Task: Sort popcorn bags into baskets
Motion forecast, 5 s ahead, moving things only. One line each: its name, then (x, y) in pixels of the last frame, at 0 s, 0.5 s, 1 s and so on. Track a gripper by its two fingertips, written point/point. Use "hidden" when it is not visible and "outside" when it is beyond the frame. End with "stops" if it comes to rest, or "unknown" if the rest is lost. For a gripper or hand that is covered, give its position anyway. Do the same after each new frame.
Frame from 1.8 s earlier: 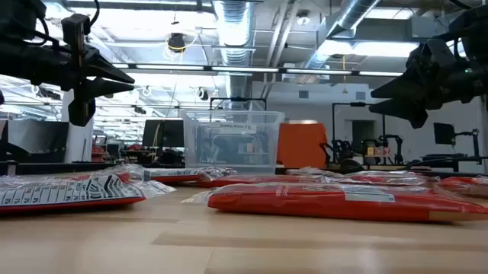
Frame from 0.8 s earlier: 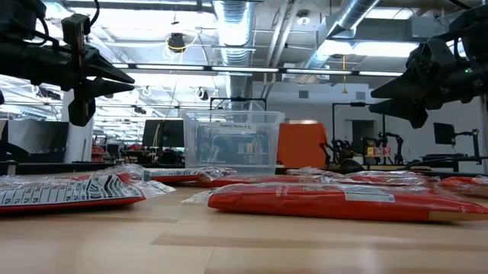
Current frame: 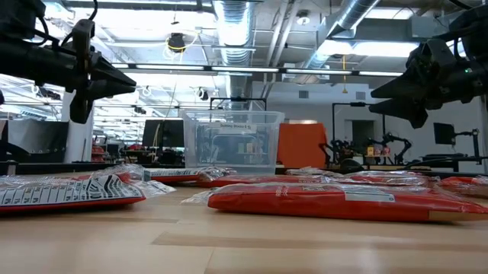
robot's left gripper: (135, 88)/(136, 85) (134, 91)/(135, 88) (130, 95)/(132, 87) (122, 102)/(130, 81) stops
robot's right gripper: (369, 97)/(368, 113) (369, 97)/(368, 113) (367, 91)/(369, 113) (364, 95)/(370, 118) (365, 60)/(373, 77) (388, 135)/(386, 127) (378, 176)/(369, 162) (377, 185)/(368, 169) (380, 186)/(376, 179) (372, 165)/(372, 165) (364, 114)/(364, 114)

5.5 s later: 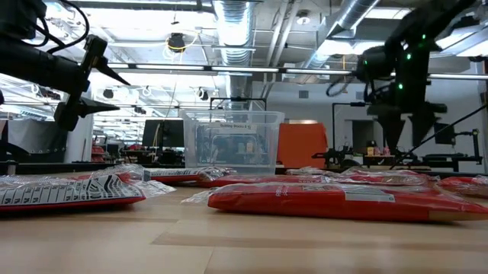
clear plastic bin: (232, 142) (232, 142) (221, 142) (217, 142) stops
red popcorn bag: (383, 177) (383, 177) (362, 176) (359, 176) (360, 176) (361, 177) (368, 170) (329, 100) (241, 66) (225, 124) (224, 144)
red popcorn bag: (314, 173) (314, 173) (293, 172) stops
red popcorn bag: (381, 182) (381, 182) (382, 182) (387, 182) (389, 182) stops
robot's left gripper: (120, 107)/(130, 86) (121, 122)/(133, 101) (122, 126)/(134, 106) (123, 126)/(135, 106) (126, 127)/(138, 105) (126, 126)/(138, 105) (125, 126)/(138, 106) (123, 126)/(136, 106) stops
robot's right gripper: (392, 151)/(418, 148) (386, 172)/(416, 168) (365, 184)/(396, 185) (357, 149)/(369, 153) (365, 166)/(349, 170) (374, 184)/(362, 186) (372, 171)/(372, 171) (333, 97)/(333, 97) (255, 71)/(255, 71) (236, 120)/(236, 120) (239, 144)/(239, 144)

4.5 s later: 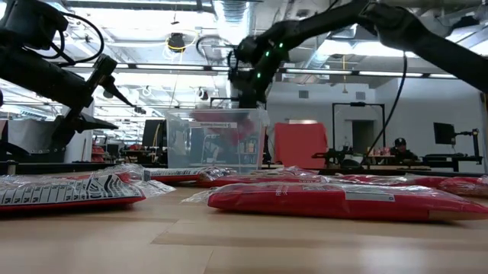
red popcorn bag: (225, 124) (224, 144) (224, 164) (223, 168) stops
red popcorn bag: (290, 173) (290, 173) (290, 173) (290, 173) (290, 173) (290, 173) (292, 171) (306, 161) (319, 150) (334, 162) (326, 177)
robot's right gripper: (236, 120)/(236, 120) (239, 144)/(239, 144) (236, 132)/(240, 133) (286, 79)/(291, 86) (294, 135)/(300, 139) (292, 159)/(298, 162) (305, 181)/(307, 182) (320, 157)/(320, 157) (333, 124)/(333, 124) (354, 145)/(355, 147) (340, 139)/(320, 141)

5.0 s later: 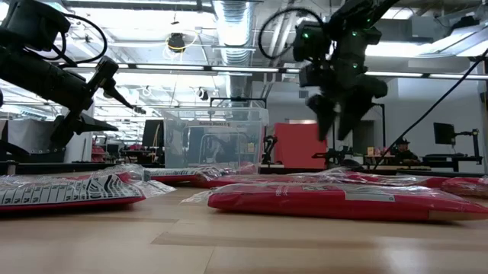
red popcorn bag: (326, 177) (325, 178) (324, 178) (324, 177) (323, 177) (323, 177) (323, 171) (317, 145) (278, 75) (249, 113) (227, 143)
robot's right gripper: (340, 139)/(320, 141) (354, 185)/(325, 183) (345, 176)/(341, 176) (338, 160)/(338, 160) (330, 143)/(322, 143) (346, 191)/(323, 186) (333, 184)/(329, 182) (328, 148)/(327, 148) (280, 78)/(280, 78) (216, 99)/(216, 99) (233, 143)/(234, 143)

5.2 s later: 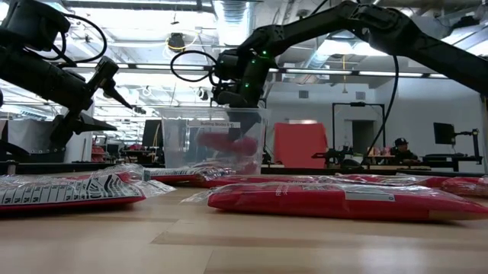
red popcorn bag: (227, 144) (219, 162) stops
red popcorn bag: (392, 182) (392, 182) (392, 182) (392, 182) (392, 182) (397, 179) (382, 165) (330, 118) (268, 78) (212, 91) (222, 136)
robot's right gripper: (232, 142)/(235, 143) (234, 106)/(239, 111) (314, 19)/(313, 32) (399, 78)/(387, 94) (400, 159)/(368, 166) (415, 191)/(392, 192) (383, 175)/(382, 175) (327, 118)/(327, 118) (263, 54)/(263, 54) (222, 88)/(222, 88) (231, 127)/(231, 127)

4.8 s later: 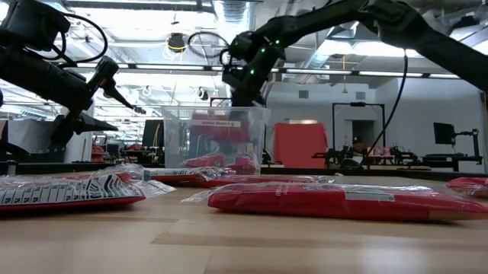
red popcorn bag: (221, 128) (222, 148) (223, 153) stops
red popcorn bag: (476, 186) (476, 186) (476, 186) (476, 186) (476, 186) (476, 186) (475, 187) (423, 149) (359, 102) (294, 54) (243, 52)
robot's left gripper: (119, 128)/(133, 109) (119, 128)/(133, 109) (119, 128)/(133, 109) (120, 128)/(134, 109) (121, 128)/(134, 109) (120, 129)/(134, 110) (118, 140)/(134, 122) (118, 144)/(134, 126) stops
robot's right gripper: (229, 117)/(229, 117) (230, 127)/(231, 127) (239, 111)/(243, 115) (305, 15)/(304, 29) (463, 53)/(437, 74) outside/(475, 159) outside outside (382, 127)/(382, 127) (296, 52)/(296, 52) (248, 42)/(248, 42)

